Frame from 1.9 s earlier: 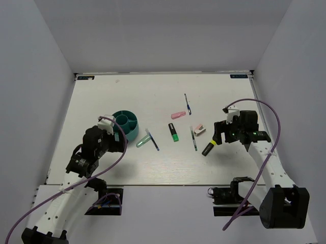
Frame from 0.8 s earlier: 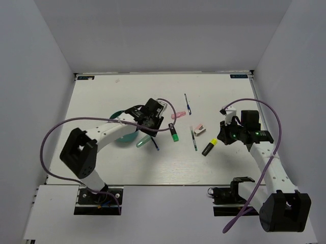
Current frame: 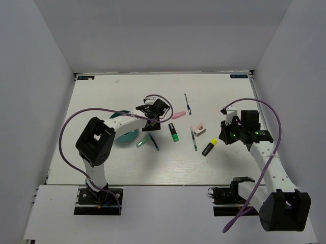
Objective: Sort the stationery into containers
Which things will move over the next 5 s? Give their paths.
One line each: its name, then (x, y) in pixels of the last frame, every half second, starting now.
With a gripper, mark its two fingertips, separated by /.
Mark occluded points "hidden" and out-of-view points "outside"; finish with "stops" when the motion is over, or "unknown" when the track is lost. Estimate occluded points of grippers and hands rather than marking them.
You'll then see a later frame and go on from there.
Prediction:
blue pen with clear cap: (152, 140) (152, 140) (152, 140) (153, 135) (155, 130) hidden hidden hidden hidden hidden hidden
robot's left gripper: (147, 129)/(154, 128) (145, 130)/(152, 129) (146, 132)/(151, 131) (152, 128)/(153, 128) (147, 107)/(148, 107) (108, 98)/(109, 98) (104, 96)/(105, 96) (111, 94)/(112, 94) (118, 98)/(119, 98) (116, 104)/(117, 104) (109, 104)/(118, 103)

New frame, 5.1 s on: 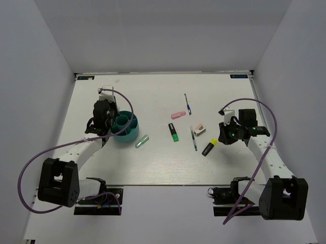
robot's left gripper: (111, 103)/(115, 103) (119, 118)/(134, 119) (121, 132)/(128, 134) (121, 133)/(130, 135) stops
robot's right gripper: (219, 139)/(220, 139) (194, 96)/(201, 94) (181, 96)/(184, 95) (185, 101)/(187, 100) (193, 125)/(195, 124) (188, 129)/(191, 128) (189, 127)/(193, 125) (189, 127)/(192, 125) (190, 129)/(193, 127) stops

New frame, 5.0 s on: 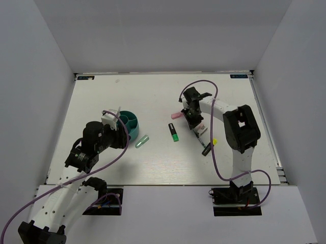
green pen with clear cap: (198, 137) (192, 137) (183, 117) (155, 108) (125, 97) (110, 100) (109, 108) (112, 112) (115, 117) stops
robot's left gripper: (121, 134)/(130, 137) (121, 134)/(130, 137) (118, 134)/(127, 136) (98, 131)/(109, 130) (87, 131)/(99, 129) (86, 132)/(98, 129) (86, 132)/(98, 129) (86, 132)/(98, 129) (86, 132)/(98, 129) (87, 132)/(98, 129) (105, 131)/(105, 131)
robot's right gripper: (191, 129)/(192, 128) (186, 128)/(186, 127) (176, 106)/(176, 106) (147, 97)/(147, 97) (119, 86)/(119, 86) (104, 88)/(104, 88) (107, 102)/(107, 102) (107, 102)/(107, 102) (109, 109)/(111, 105) (109, 110)/(112, 104) (116, 96)/(118, 92)

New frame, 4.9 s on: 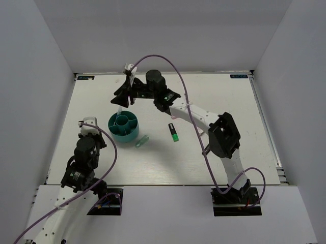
translucent green correction tape: (142, 141) (142, 141) (142, 141) (142, 141) (142, 141) (144, 141) (147, 142) (138, 119) (131, 113) hidden hidden
robot's left gripper: (96, 131)/(100, 130) (137, 128)/(145, 133) (150, 136)/(156, 141) (148, 133)/(154, 138) (144, 133)/(150, 138) (144, 135)/(149, 139) (149, 136)/(153, 139) (136, 100)/(140, 101) (129, 97)/(133, 98) (127, 105)/(131, 105) (124, 105)/(133, 106)
robot's right gripper: (111, 100)/(114, 94) (158, 92)/(163, 88) (202, 124)/(203, 124) (203, 123)/(204, 123) (207, 121)/(208, 121) stops

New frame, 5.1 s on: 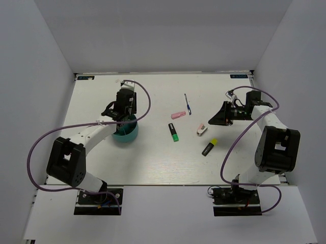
translucent pink correction tape: (178, 115) (178, 115) (178, 115) (178, 115) (178, 115) (173, 115) (151, 108) (137, 106) (129, 106) (129, 109) (129, 112)
robot's left gripper: (126, 104)/(132, 105) (168, 95)/(178, 99) (179, 116)/(187, 122) (181, 109)/(188, 116) (178, 108)/(184, 114) (176, 113)/(179, 115) (153, 99)/(157, 100) (133, 103)/(137, 104) (128, 101)/(132, 101) (128, 103)/(132, 103) (128, 104)/(132, 104)
robot's right gripper: (209, 122)/(209, 122) (217, 123)/(220, 123) (216, 123)/(219, 123) (215, 123)/(218, 124) (216, 123)/(219, 123) (217, 122)/(220, 123) (212, 123)/(212, 123) (210, 122)/(210, 122) stops

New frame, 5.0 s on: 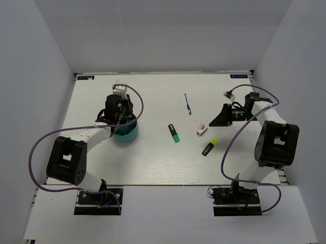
ballpoint pen with blue grip: (187, 104) (187, 104) (187, 104) (187, 104) (187, 104) (187, 104) (187, 104) (187, 104) (187, 104) (187, 106) (164, 102)
robot's left gripper: (128, 104)/(132, 104) (128, 105)/(132, 105) (125, 106)/(132, 107) (126, 103)/(131, 103) (133, 111)/(148, 115) (92, 135)/(107, 133) (86, 137)/(102, 134) (86, 137)/(102, 135) (86, 137)/(102, 135) (85, 137)/(101, 135) (81, 138)/(97, 134)
robot's right gripper: (209, 124)/(209, 124) (209, 125)/(209, 125) (209, 124)/(209, 124) (210, 124)/(210, 124) (212, 105)/(217, 103) (181, 94)/(182, 93) (183, 95)/(185, 94) (184, 98)/(186, 97) (186, 99)/(187, 98) (184, 103)/(184, 103) (166, 104)/(166, 104)

